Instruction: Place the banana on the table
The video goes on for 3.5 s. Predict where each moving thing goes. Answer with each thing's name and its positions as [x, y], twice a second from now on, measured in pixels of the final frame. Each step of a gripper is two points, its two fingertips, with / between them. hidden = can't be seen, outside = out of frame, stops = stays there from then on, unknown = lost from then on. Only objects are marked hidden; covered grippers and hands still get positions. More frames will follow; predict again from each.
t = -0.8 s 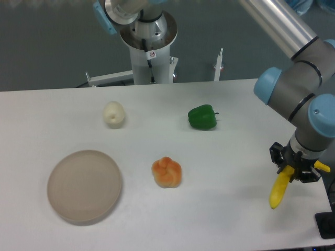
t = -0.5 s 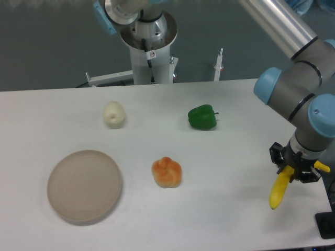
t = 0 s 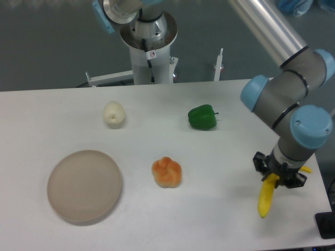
yellow banana: [274, 185] [250, 192] [223, 189] [209, 187] stops
gripper: [270, 182]/[270, 182] [244, 193]/[244, 193] [212, 187]/[212, 187] [212, 188]/[197, 181] [225, 193]/[197, 181] [257, 198]/[227, 183] [288, 185]/[260, 166] [292, 183]/[264, 164]

